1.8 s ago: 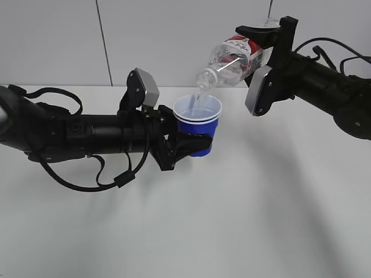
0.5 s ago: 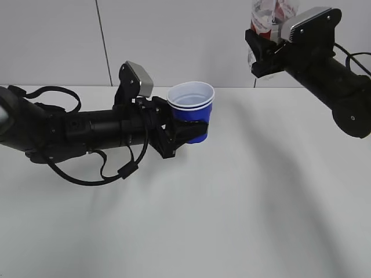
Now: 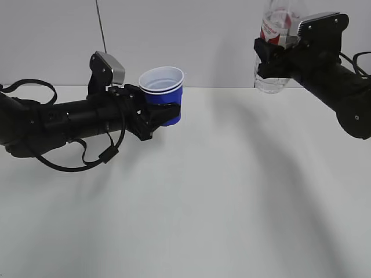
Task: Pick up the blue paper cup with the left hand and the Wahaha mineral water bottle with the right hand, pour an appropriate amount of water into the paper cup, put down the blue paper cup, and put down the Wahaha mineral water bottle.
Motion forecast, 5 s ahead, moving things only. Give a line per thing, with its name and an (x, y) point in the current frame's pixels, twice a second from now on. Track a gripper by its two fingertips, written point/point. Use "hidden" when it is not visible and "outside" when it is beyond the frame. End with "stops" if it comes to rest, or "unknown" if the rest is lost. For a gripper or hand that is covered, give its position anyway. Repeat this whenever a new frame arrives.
blue paper cup: (162, 95) (132, 93) (103, 90) (94, 105) (94, 121) (94, 124) (92, 125) stops
clear water bottle with red label: (279, 35) (288, 51) (298, 67) (300, 77) (299, 79) (298, 79) stops
robot's left gripper: (169, 96)/(182, 107) (134, 84)/(151, 92) (101, 90)/(120, 94) (90, 106)/(109, 109) (91, 129)/(109, 132) (91, 129)/(109, 132) (86, 130)/(108, 133) (85, 134)/(108, 137) (76, 142)/(100, 145) (43, 117)/(71, 121) (5, 98)/(36, 101)
robot's right gripper: (264, 44)/(287, 36) (274, 62)/(297, 56) (278, 74)/(302, 68) (278, 87)/(302, 81) (278, 87)/(302, 81) (276, 88)/(300, 81) stops

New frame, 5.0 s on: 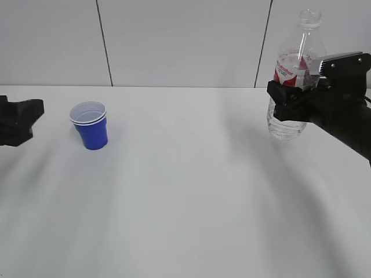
clear water bottle with red label: (296, 78) (295, 78) (290, 79) (284, 80) (278, 77) (266, 103) (264, 103) (265, 105) stops
robot's left gripper: (9, 100)/(39, 103) outside outside stops
robot's right gripper: (274, 86)/(298, 79) (274, 86)/(297, 79) (268, 88)/(291, 80) (263, 90)/(285, 81) (257, 86)/(279, 78) (249, 110)/(268, 104) (247, 109)/(266, 104) (246, 114)/(270, 105) (249, 123)/(276, 113) (257, 149)/(285, 140) (270, 140)/(298, 131)

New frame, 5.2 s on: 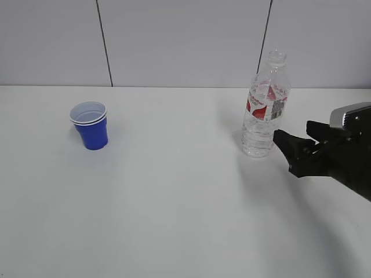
robot's right gripper: (277, 134)/(306, 124) (301, 112)/(335, 100) (336, 85)/outside outside outside outside stops

